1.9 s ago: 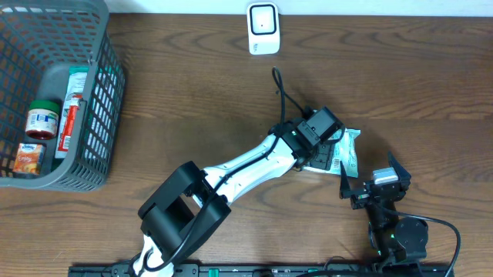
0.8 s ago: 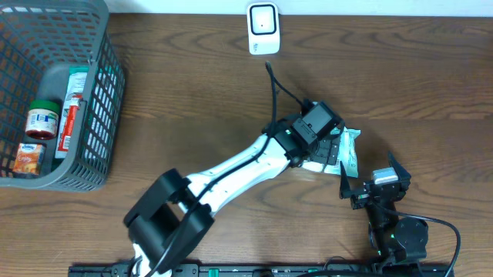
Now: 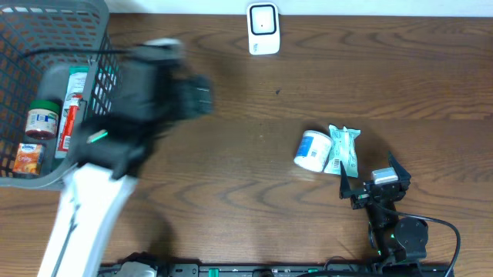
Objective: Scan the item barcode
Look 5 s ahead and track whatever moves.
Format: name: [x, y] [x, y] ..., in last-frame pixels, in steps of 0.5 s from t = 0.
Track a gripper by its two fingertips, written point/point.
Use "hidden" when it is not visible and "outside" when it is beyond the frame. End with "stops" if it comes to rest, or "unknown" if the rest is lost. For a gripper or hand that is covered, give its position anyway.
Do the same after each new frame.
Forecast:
robot's left gripper: [159, 88]/[199, 82] [32, 117]/[70, 89] [36, 116]/[74, 88] [40, 114]/[77, 86] [41, 113]/[78, 86] [40, 110]/[77, 83] outside/[26, 30] outside/[32, 52] [13, 104]/[53, 93] [30, 114]/[63, 106] [27, 119]/[59, 111]

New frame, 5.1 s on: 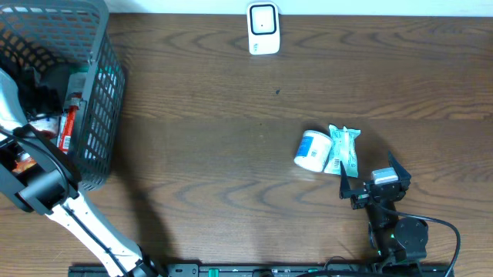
green-lidded jar: [44, 119] [46, 117] hidden [156, 66] [211, 101] [268, 138] [272, 143] [276, 148] stops
robot's left gripper: [31, 122]/[62, 114] [40, 125]/[62, 120] [2, 92]/[28, 84] [27, 38]/[62, 27] [223, 116]/[248, 121] [261, 145]/[282, 150] [266, 150]/[289, 153] [265, 150]/[291, 153] [262, 139]/[290, 141] [248, 134]/[250, 134] [256, 154]/[258, 154]

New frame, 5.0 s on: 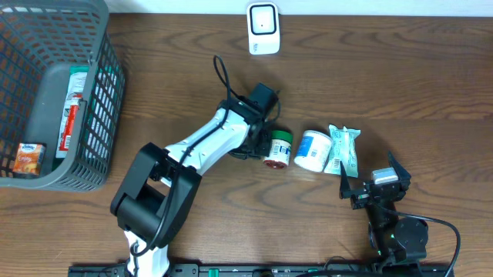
green-lidded jar: [278, 148] [284, 149] [283, 149] [276, 149] [277, 149] [286, 152] [290, 153] [287, 152] [283, 151] stops
robot's left gripper: [256, 154]/[258, 154] [266, 158]/[269, 158] [259, 153]/[265, 154] [254, 144]/[260, 145] [256, 144]/[262, 145] [264, 151]/[270, 153] [270, 151]/[276, 152] [265, 145]/[272, 146] [260, 141]/[267, 143] [254, 137]/[262, 139] [232, 95]/[242, 96]

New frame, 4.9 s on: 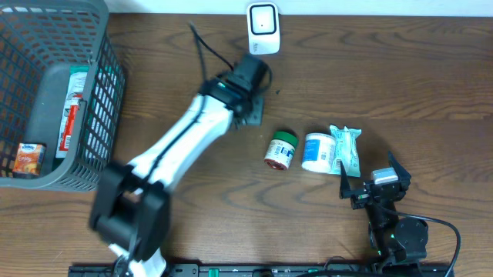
red stick sachet: [70, 123] [70, 123] [70, 123] [70, 123] [69, 121] [75, 117] [113, 102] [160, 97] [235, 131] [249, 140] [254, 144]
robot's left gripper: [241, 112]/[250, 113] [63, 42]/[94, 31] outside/[21, 68] [50, 111]/[74, 105] [69, 119]/[79, 117] [59, 101]/[60, 101] [17, 55]/[18, 54] [177, 92]/[178, 92] [241, 124]/[242, 124] [251, 132]/[252, 132] [256, 135]/[257, 135]

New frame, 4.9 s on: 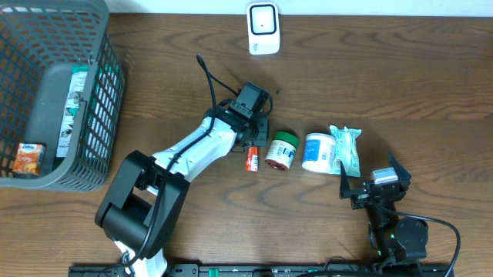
large green and white pouch: [81, 115] [81, 115] [81, 115] [81, 115] [81, 115] [81, 115] [81, 115] [81, 114] [81, 112] [43, 80] [37, 66]
robot's left gripper: [256, 135]/[258, 135] [255, 137]/[256, 137] [246, 136]/[267, 138] [173, 70]/[206, 69] outside/[19, 54] [32, 99]/[68, 86] [59, 115]/[90, 105] [73, 112]/[91, 106] [89, 110]/[90, 109] [39, 67]/[40, 67] [23, 52]/[24, 51]

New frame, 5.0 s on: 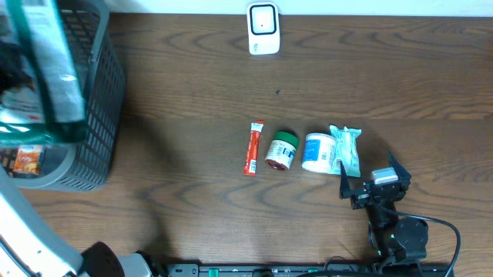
red stick sachet: [253, 148] [253, 148] [253, 148] [255, 148] [265, 149] stops
large green and white pouch: [29, 63] [139, 104] [198, 131] [215, 144] [233, 147] stops
robot's left gripper: [15, 50]/[17, 49] [159, 92]/[160, 91] [207, 124]/[208, 124] [216, 136]/[217, 136] [232, 136]/[233, 136] [219, 140]/[237, 138] [208, 123]/[234, 122] [115, 65]/[148, 58] outside/[14, 93] [9, 145]/[33, 126] [20, 153]/[44, 137]

